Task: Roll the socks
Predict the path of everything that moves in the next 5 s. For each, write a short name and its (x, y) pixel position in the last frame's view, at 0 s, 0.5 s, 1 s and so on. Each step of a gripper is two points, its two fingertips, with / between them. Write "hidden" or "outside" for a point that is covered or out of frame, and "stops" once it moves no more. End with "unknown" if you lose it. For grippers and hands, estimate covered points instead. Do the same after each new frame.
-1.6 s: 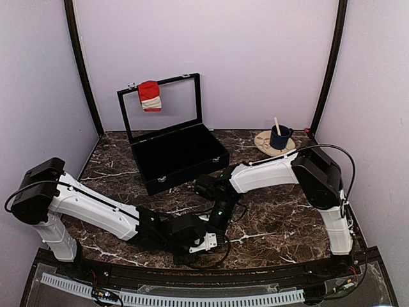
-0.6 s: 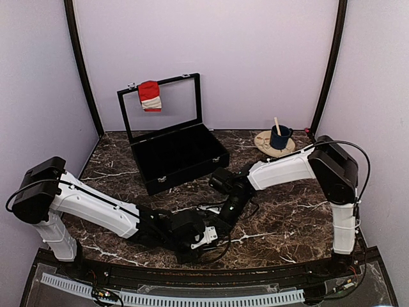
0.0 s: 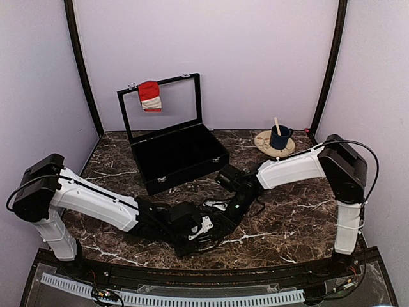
black striped sock roll: (204, 236) (194, 216) (187, 204) hidden hidden hidden hidden hidden hidden hidden hidden
robot's left gripper: (195, 241)/(197, 244) (185, 230)/(187, 233) (177, 192)/(179, 194) (161, 163)/(163, 164) (153, 166)/(156, 167) (154, 171)/(157, 172) (152, 176)/(154, 177) (154, 177)/(156, 177) (154, 179)/(157, 179) (154, 180)/(156, 180) (152, 177)/(161, 178)
robot's right gripper: (214, 239)/(218, 236) (216, 236)/(220, 232) (214, 228)/(219, 224) (209, 209)/(214, 205) (207, 204)/(212, 200) stops

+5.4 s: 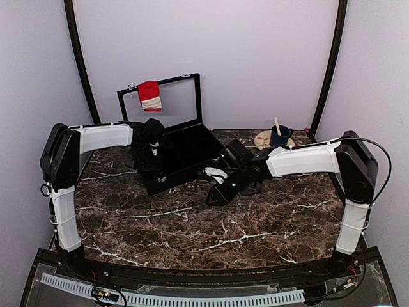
robot's left gripper: (149, 175)/(159, 175) (146, 162)/(156, 162) (141, 114)/(155, 112) (128, 107)/(141, 103) (140, 108)/(151, 106) (143, 107)/(154, 105) (148, 105)/(152, 104) (149, 104)/(154, 104) (143, 109)/(153, 108) (140, 98)/(152, 98) (148, 99)/(152, 99)
robot's right gripper: (207, 204)/(212, 199) (207, 204)/(213, 199) (208, 203)/(214, 198) (206, 202)/(212, 198) (202, 201)/(208, 196) (198, 199)/(204, 195) (196, 199)/(202, 194) (195, 200)/(201, 195) (195, 201)/(201, 196) (196, 202)/(202, 197) (198, 206)/(204, 201)

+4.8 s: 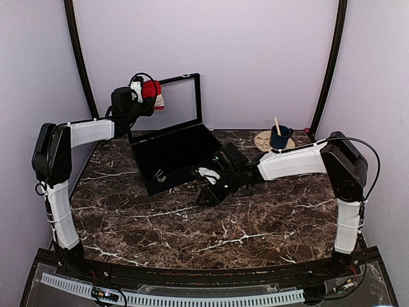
red and white socks: (152, 95) (154, 94) (163, 95) (190, 130) (216, 166) (229, 182) (231, 183) (233, 181) (231, 172) (229, 164) (230, 160)
robot's left gripper: (144, 99)/(154, 99) (152, 99)/(153, 99) (166, 100)/(167, 100) (188, 106)/(188, 106) (213, 161)/(213, 161) (230, 185)/(230, 184) (235, 175)/(235, 175) (235, 164)/(235, 164) (234, 164)/(234, 164) (230, 149)/(230, 149) (231, 149)/(231, 148)
robot's right gripper: (197, 204)/(203, 199) (199, 207)/(205, 202) (201, 206)/(208, 201) (231, 178)/(242, 175) (257, 180)/(269, 180) (267, 179)/(279, 179) (256, 194)/(266, 194) (234, 207)/(241, 208) (236, 205)/(239, 207) (231, 219)/(234, 220) (209, 207)/(211, 207)

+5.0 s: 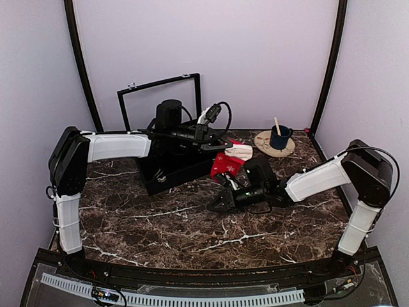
red and white socks: (230, 159) (228, 175) (222, 195) (215, 216) (211, 229) (210, 229) (211, 226) (211, 221) (211, 216) (212, 215) (216, 217)
robot's left gripper: (231, 147)/(231, 147) (219, 181)/(219, 181) (214, 207)/(214, 207) (210, 229)/(210, 229) (201, 252)/(203, 251) (204, 246)/(208, 245) (208, 240)/(209, 240) (210, 226)/(210, 226) (208, 230)/(209, 230) stops
robot's right gripper: (208, 208)/(210, 208) (211, 198)/(213, 199) (215, 206)/(217, 207) (219, 212)/(221, 213) (220, 214)/(222, 214) (222, 217)/(229, 215) (225, 232)/(233, 229) (223, 238)/(232, 234) (219, 245)/(227, 240) (213, 243)/(220, 238) (216, 247)/(218, 246)

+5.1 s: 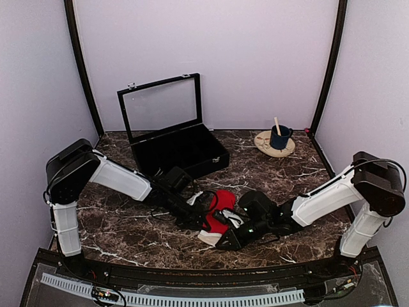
red and white socks: (217, 217) (217, 218) (219, 217) (219, 215) (219, 219) (206, 227) (195, 230) (194, 231) (193, 232) (188, 224) (186, 222)
robot's left gripper: (209, 229)/(209, 229) (206, 230)/(210, 229) (201, 232)/(206, 230) (201, 230)/(206, 228) (212, 234)/(216, 233) (202, 244)/(206, 242) (191, 249)/(195, 246) (192, 253)/(196, 249) (191, 255)/(195, 251) (178, 251)/(184, 246) (166, 252)/(175, 248)
robot's right gripper: (216, 248)/(217, 247) (216, 243)/(217, 243) (221, 238)/(221, 238) (217, 227)/(217, 227) (215, 227)/(216, 227) (196, 237)/(196, 237) (183, 243)/(184, 243) (182, 247)/(185, 246) (181, 252)/(187, 249) (176, 250)/(182, 246) (174, 252)/(190, 239)

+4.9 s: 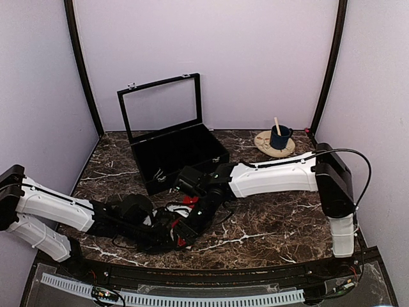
red and white socks: (186, 222) (185, 223) (183, 224) (183, 224) (183, 224) (183, 224) (185, 223) (188, 221) (191, 218) stops
robot's left gripper: (170, 250)/(178, 246) (159, 254)/(169, 250) (153, 251)/(164, 249) (154, 242)/(164, 244) (143, 237)/(151, 237) (142, 237)/(150, 237) (143, 238)/(151, 238) (153, 237)/(161, 239) (169, 242)/(176, 247) (179, 244)/(187, 251) (180, 242)/(188, 250)
robot's right gripper: (176, 250)/(186, 242) (181, 251)/(197, 236) (189, 252)/(202, 236) (189, 254)/(195, 241) (182, 257)/(185, 246) (179, 254)/(180, 250) (182, 254)/(182, 253) (190, 244)/(190, 243) (193, 241)/(193, 240) stops

